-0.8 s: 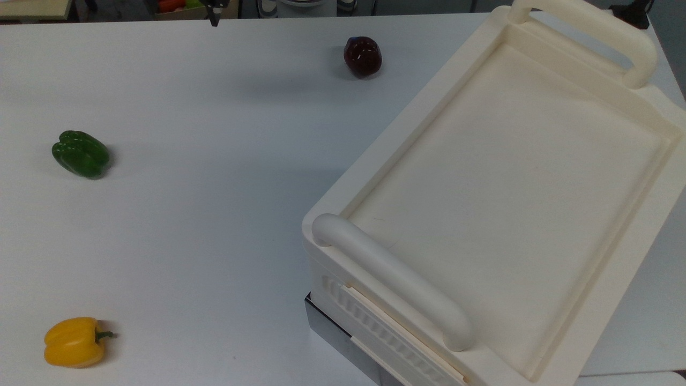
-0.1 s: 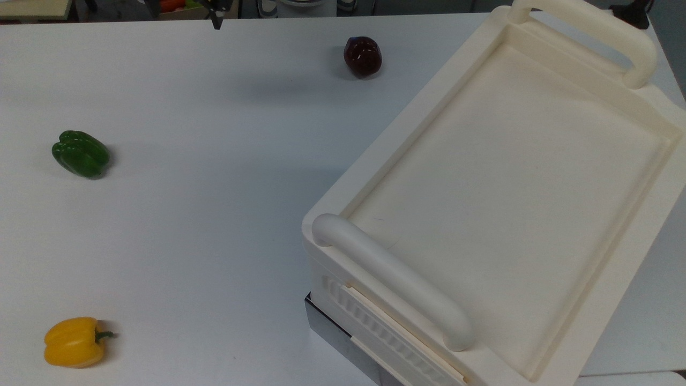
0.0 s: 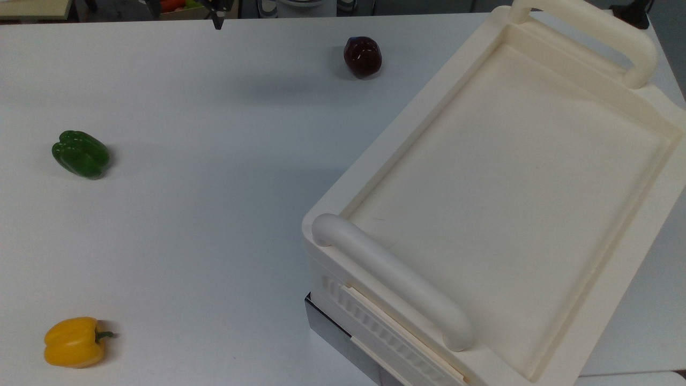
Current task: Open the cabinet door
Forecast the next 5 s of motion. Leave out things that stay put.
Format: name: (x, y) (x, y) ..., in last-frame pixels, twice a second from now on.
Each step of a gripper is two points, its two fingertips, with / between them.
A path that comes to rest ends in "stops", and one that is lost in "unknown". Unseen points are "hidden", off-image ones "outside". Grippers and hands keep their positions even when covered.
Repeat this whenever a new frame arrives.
gripper: (162, 22)/(219, 30) (165, 25)/(221, 33) (178, 46)/(235, 43) (212, 53)/(269, 31) (311, 88)/(347, 69) (361, 104)/(393, 83) (422, 99)/(446, 80) (440, 105)/(448, 99) (442, 105)/(449, 99) (440, 103)/(447, 97) (397, 85)/(403, 79)

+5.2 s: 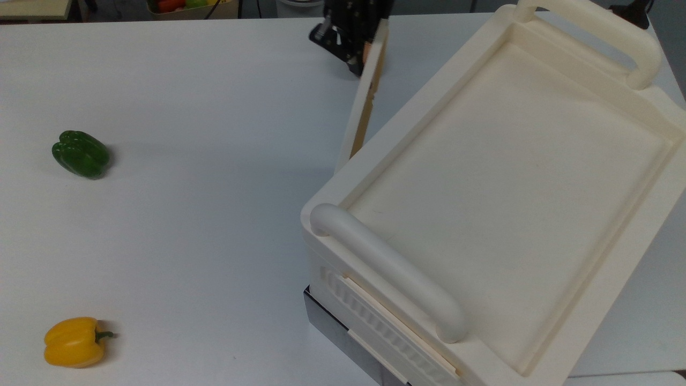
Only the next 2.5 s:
white cabinet door with copper handle: (359, 116) (315, 111) (279, 118) (267, 123) stops
gripper: (362, 72)/(368, 66) (278, 53)/(292, 41) (195, 55)/(232, 35) (149, 35)/(208, 27) (163, 13)/(218, 21) (174, 9)/(229, 19)

